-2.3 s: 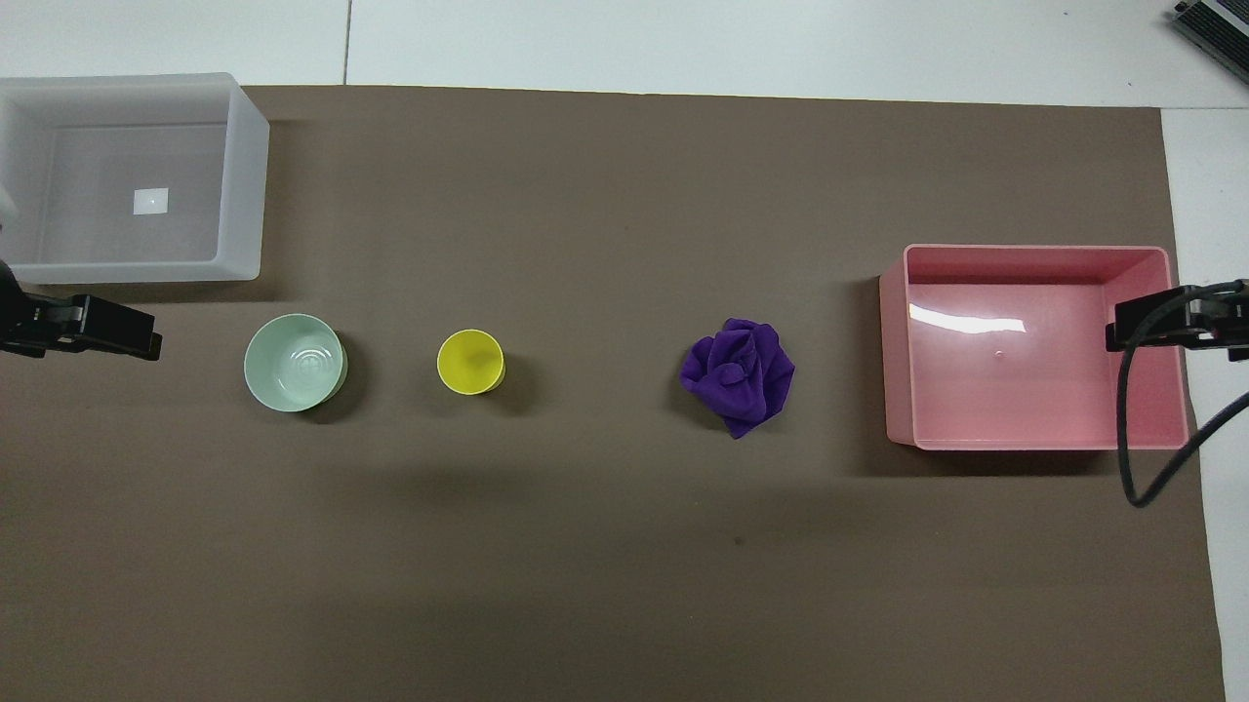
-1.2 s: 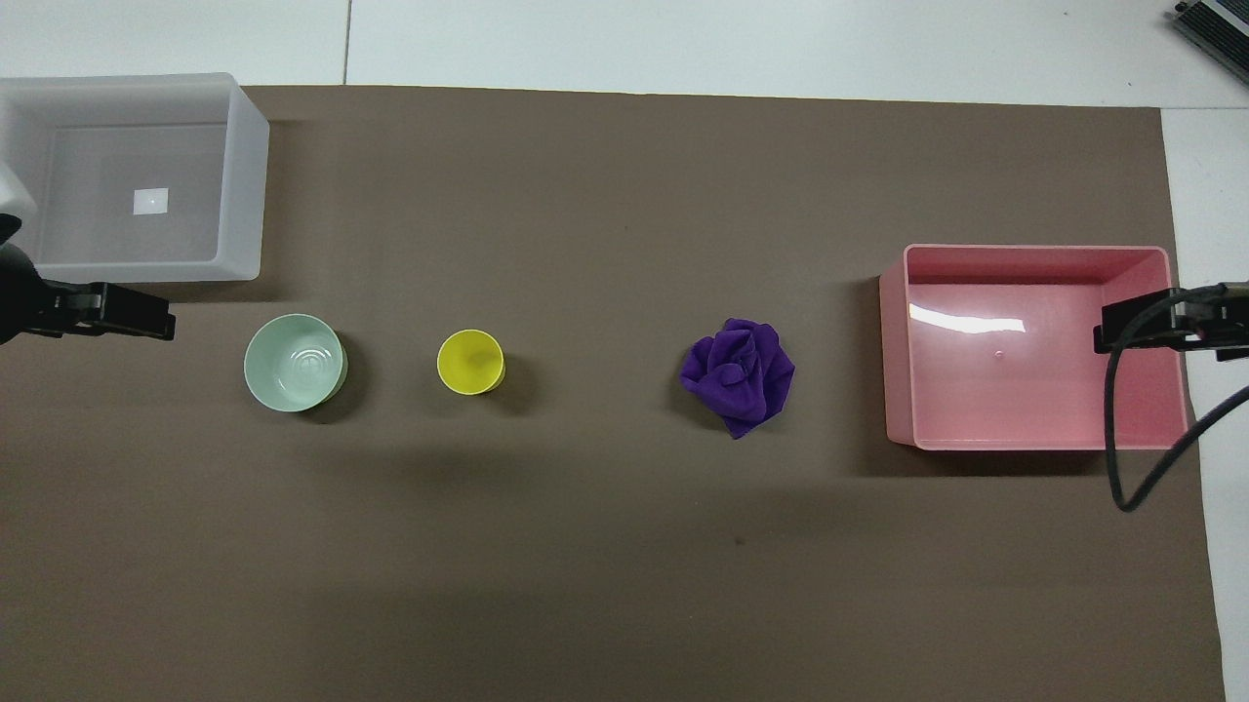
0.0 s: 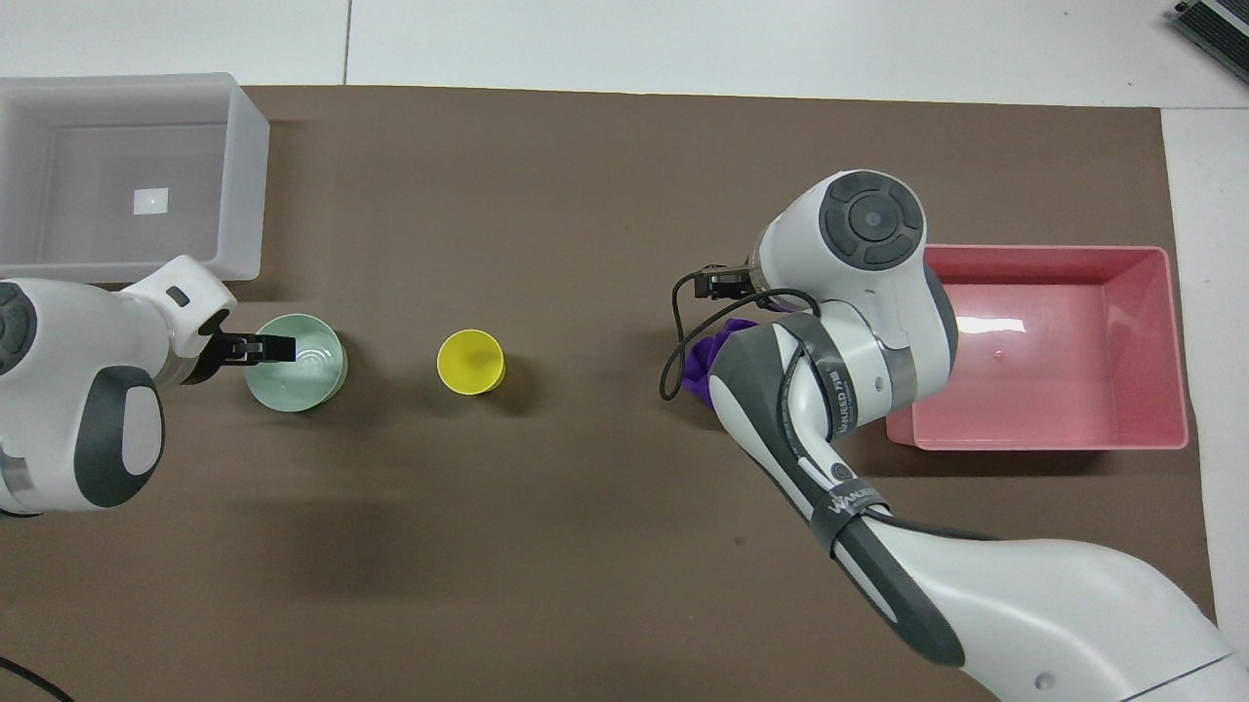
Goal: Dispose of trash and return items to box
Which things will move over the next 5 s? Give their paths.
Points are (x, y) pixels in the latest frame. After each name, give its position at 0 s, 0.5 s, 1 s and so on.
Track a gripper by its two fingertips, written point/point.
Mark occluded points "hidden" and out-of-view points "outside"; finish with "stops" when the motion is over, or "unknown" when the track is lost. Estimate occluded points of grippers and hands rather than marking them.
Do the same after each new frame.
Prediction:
pale green bowl: (295, 363) (299, 361) (286, 332) (222, 258) (154, 174) (139, 154) (156, 175) stops
purple cloth: (738, 374) (738, 374) (738, 374) (741, 369) (768, 351) (835, 335) (969, 350) (1110, 320) (1068, 351) (1012, 368) (1002, 372)
robot's left gripper: (285, 348)/(213, 350) (283, 360)/(248, 361) (247, 334)/(245, 334) (174, 255)/(172, 255) (92, 175)/(89, 176) (93, 160)/(91, 161) (119, 188)/(116, 189) (128, 167)/(75, 177) (181, 178)/(96, 182) (345, 299)/(263, 297) (442, 335)/(370, 336)
robot's right gripper: (789, 289)/(717, 291) (776, 334)/(708, 337) (768, 353)/(706, 356) (749, 360)/(727, 361) (765, 346)/(761, 346) (839, 310)/(834, 310) (996, 323)/(990, 322) (1156, 299)/(1150, 298) (1094, 336)/(1089, 336) (1032, 358)/(1028, 357) (1019, 360)/(1006, 359)

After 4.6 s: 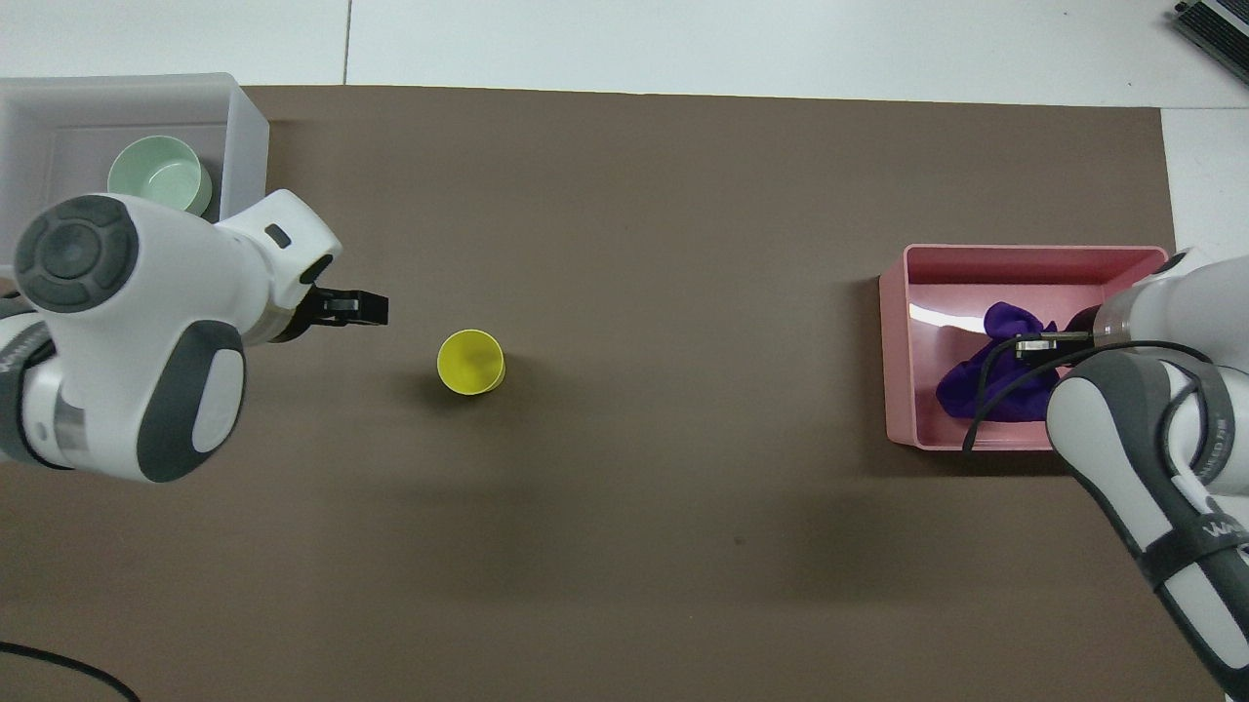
yellow cup: (470, 363) (470, 363) (470, 363) (413, 312) (294, 236) (165, 173) (134, 161) (152, 179) stops
robot's left gripper: (368, 310)/(288, 309) (446, 338)/(378, 338) (475, 362)/(431, 361) (411, 329)/(409, 329) (260, 233)/(258, 233) (105, 172)/(102, 172) (100, 163)/(98, 163) (126, 183)/(122, 184) (154, 160)/(92, 164) (216, 181)/(131, 172) (199, 255)/(101, 240)
robot's right gripper: (1027, 358)/(1022, 358) (1025, 360)/(1003, 359) (1079, 331)/(1003, 327) (1039, 338)/(956, 327) (1137, 341)/(1036, 327) (1224, 359)/(1109, 350) (1220, 362)/(1106, 353) (1229, 365)/(1115, 354) stops

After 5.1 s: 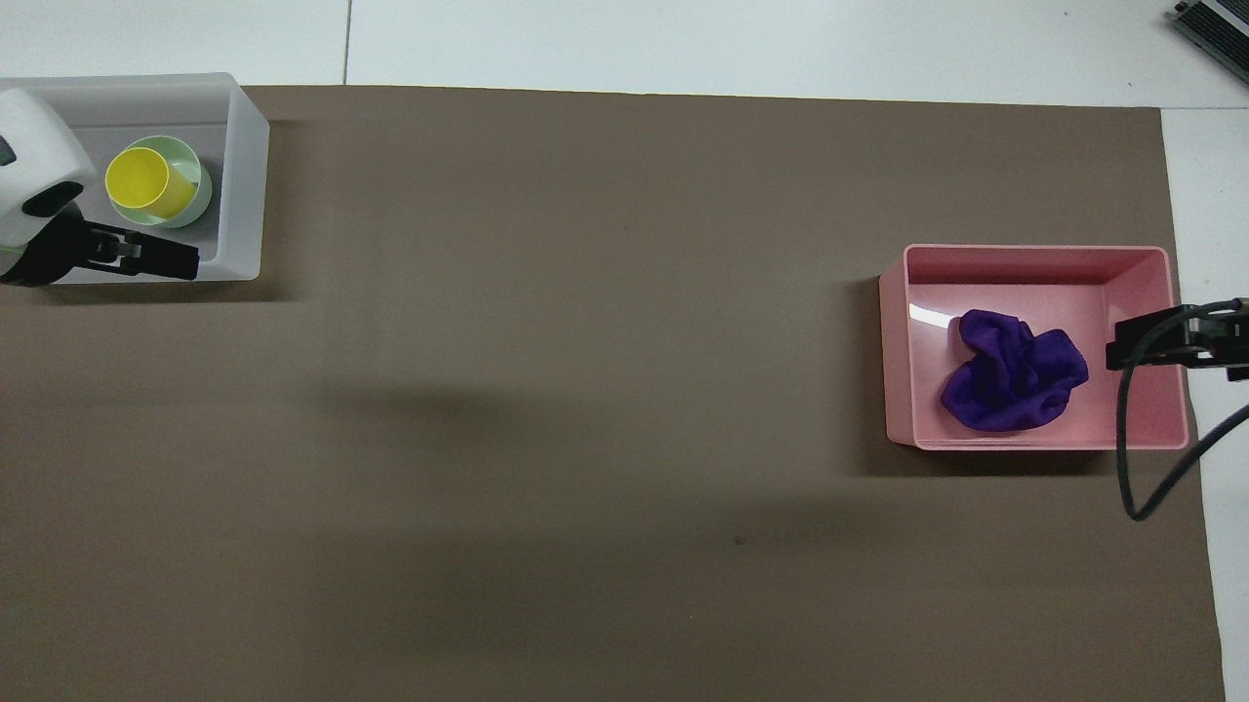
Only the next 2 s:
robot's left gripper: (186, 264)/(85, 249) (157, 292)/(51, 278) (142, 303)/(35, 292) (134, 303)/(26, 295) (134, 305)/(26, 297)

